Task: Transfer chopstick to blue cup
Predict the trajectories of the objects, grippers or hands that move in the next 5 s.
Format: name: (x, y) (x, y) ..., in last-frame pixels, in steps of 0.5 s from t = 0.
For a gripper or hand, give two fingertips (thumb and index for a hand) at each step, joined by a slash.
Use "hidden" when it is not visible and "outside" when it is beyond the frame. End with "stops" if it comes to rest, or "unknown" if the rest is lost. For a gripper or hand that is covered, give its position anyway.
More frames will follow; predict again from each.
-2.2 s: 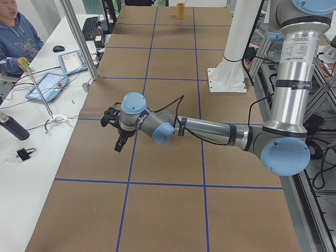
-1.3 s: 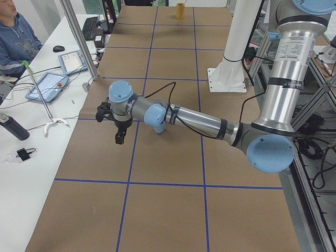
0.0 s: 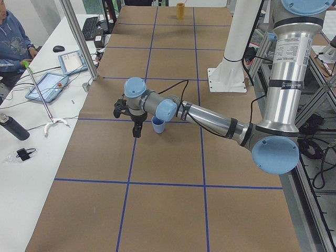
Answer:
blue cup: (159, 125) (159, 125) (159, 125) (159, 124) (160, 111) (161, 91) (161, 71) (163, 70) (164, 71) stops
hand on the left: (28, 61)/(27, 65) (27, 60)/(28, 63) (27, 59)/(29, 62) (28, 58)/(30, 61) (28, 57)/(31, 60) (28, 57)/(31, 59) (27, 57)/(31, 59) (27, 57)/(31, 59) (28, 56)/(31, 58) (28, 55)/(31, 57) (28, 54)/(31, 56)
robot's left gripper: (138, 136)/(143, 121) (149, 132)/(152, 119) (153, 132)/(157, 119) (156, 130)/(158, 122) (155, 113)/(155, 113) (155, 80)/(155, 79) (161, 71)/(161, 70) (164, 72)/(164, 72) (164, 73)/(164, 69) (160, 70)/(159, 59) (155, 75)/(154, 63)
robot's right gripper: (160, 6)/(159, 2) (160, 7)/(160, 2) (161, 9)/(160, 5) (161, 10)/(160, 5) (161, 10)/(160, 6) (161, 11)/(160, 7) (161, 11)/(160, 7) (161, 10)/(160, 7) (161, 11)/(161, 7) (161, 7)/(161, 3) outside

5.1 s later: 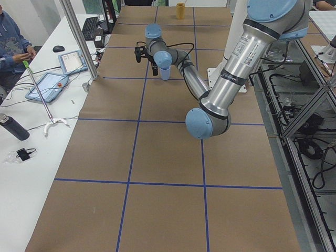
pink chopstick: (183, 6) (183, 6) (182, 6) (181, 6) (180, 5) (181, 4) (183, 3) (180, 2) (174, 2) (169, 2) (167, 10)
hand on the left: (28, 54)/(31, 56) (28, 53)/(31, 55) (29, 53)/(31, 55) (30, 54)/(32, 56) (30, 54)/(33, 56) (30, 55)/(33, 57) (29, 56)/(32, 59) (34, 55)/(38, 58) (44, 53)/(49, 54) (54, 50)/(60, 50) (57, 49)/(63, 49)
robot's right gripper: outside (188, 1)/outside (188, 1)/outside outside outside outside outside outside outside outside outside

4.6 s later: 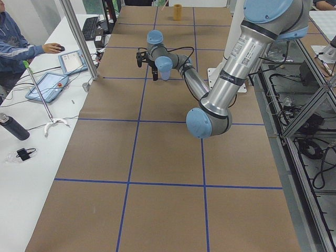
pink chopstick: (167, 2) (167, 14) (167, 26) (171, 37) (174, 45) (170, 51) (169, 54) (168, 58) (168, 62) stops
robot's left gripper: (155, 81)/(154, 69) (155, 81)/(154, 70) (155, 82)/(154, 71) (155, 83)/(154, 71) (155, 83)/(154, 72) (154, 83)/(153, 72) (154, 83)/(153, 72) (154, 83)/(153, 72) (154, 84)/(153, 72) (147, 89)/(147, 77) (128, 112)/(133, 101)
robot's right gripper: outside (167, 0)/(167, 0) (168, 11)/(169, 11) (175, 26)/(175, 26) (176, 35)/(177, 34) (172, 39)/(172, 39) (169, 42)/(169, 42) (166, 45)/(169, 43) (159, 39)/(164, 36) (150, 27)/(153, 23) (146, 18)/(147, 14)

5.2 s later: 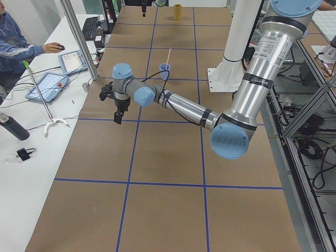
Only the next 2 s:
hand on the left: (57, 50)/(64, 49) (57, 50)/(64, 49) (45, 41)/(50, 40) (24, 25)/(28, 25) outside
robot's left gripper: (119, 124)/(126, 112) (117, 139)/(125, 125) (133, 142)/(140, 127) (139, 142)/(145, 127) (141, 145)/(147, 129)

